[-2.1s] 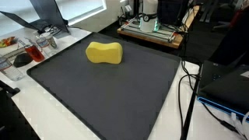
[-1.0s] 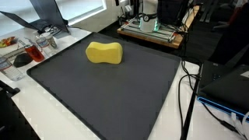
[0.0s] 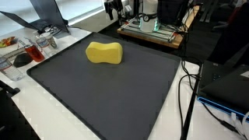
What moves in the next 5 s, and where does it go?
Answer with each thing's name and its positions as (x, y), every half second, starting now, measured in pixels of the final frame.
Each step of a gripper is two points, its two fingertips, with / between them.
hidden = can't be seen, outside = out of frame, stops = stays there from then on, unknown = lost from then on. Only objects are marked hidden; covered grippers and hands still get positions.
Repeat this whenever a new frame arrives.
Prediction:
gripper: (112, 20)/(120, 19) (112, 20)/(119, 19) (104, 20)/(109, 20) (90, 20)/(93, 19) (79, 24)/(84, 21) (71, 25)/(78, 23) (70, 26)/(81, 24) (73, 27)/(87, 24) (77, 29)/(93, 27) (82, 28)/(98, 33) (92, 24)/(105, 34)

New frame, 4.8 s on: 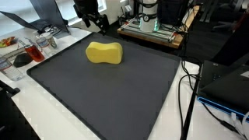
gripper: (89, 26)/(103, 34) (98, 23)/(108, 34) (107, 22)/(120, 32) (109, 22)/(122, 32) (121, 25)/(136, 33) (119, 21)/(134, 26) (115, 24)/(127, 26) (114, 25)/(126, 27) (112, 35)/(121, 37) (115, 42)/(121, 44) (113, 46)/(117, 48)

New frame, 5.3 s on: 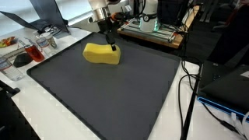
yellow sponge: (102, 54) (101, 55) (100, 54) (97, 47) (91, 30) (87, 14) (83, 3) (84, 0) hidden hidden hidden
gripper: (112, 48)/(114, 50) (111, 53)/(113, 54) (111, 53)/(111, 54) (109, 45)/(109, 45) (104, 30)/(105, 30) (103, 15)/(104, 15) outside outside outside outside outside

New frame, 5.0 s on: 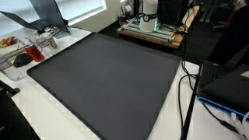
gripper: outside outside outside outside outside (113, 6)/(132, 13) (125, 21)/(144, 29) (132, 33)/(149, 45) (133, 42)/(149, 54) (131, 45)/(147, 54) (125, 42)/(141, 47)

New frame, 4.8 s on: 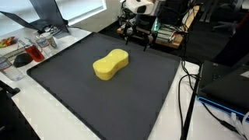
gripper: (127, 44)/(143, 50) (124, 39)/(138, 43) (119, 38)/(134, 38) (112, 27)/(124, 24) (108, 23)/(118, 18) (96, 31)/(105, 27) (84, 38)/(92, 33) (72, 43)/(82, 40) (70, 49)/(86, 44) (80, 57)/(98, 47) (93, 59)/(109, 46)

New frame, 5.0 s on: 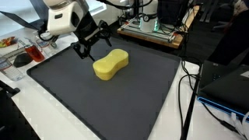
gripper: (93, 59)/(109, 46) (97, 59)/(109, 45) (109, 57)/(115, 40) (133, 42)/(137, 27) (135, 29)/(145, 16) (128, 24)/(142, 15) (117, 29)/(132, 24) (113, 36)/(127, 34) (105, 43)/(117, 45) (106, 49)/(116, 53) (109, 53)/(118, 56)

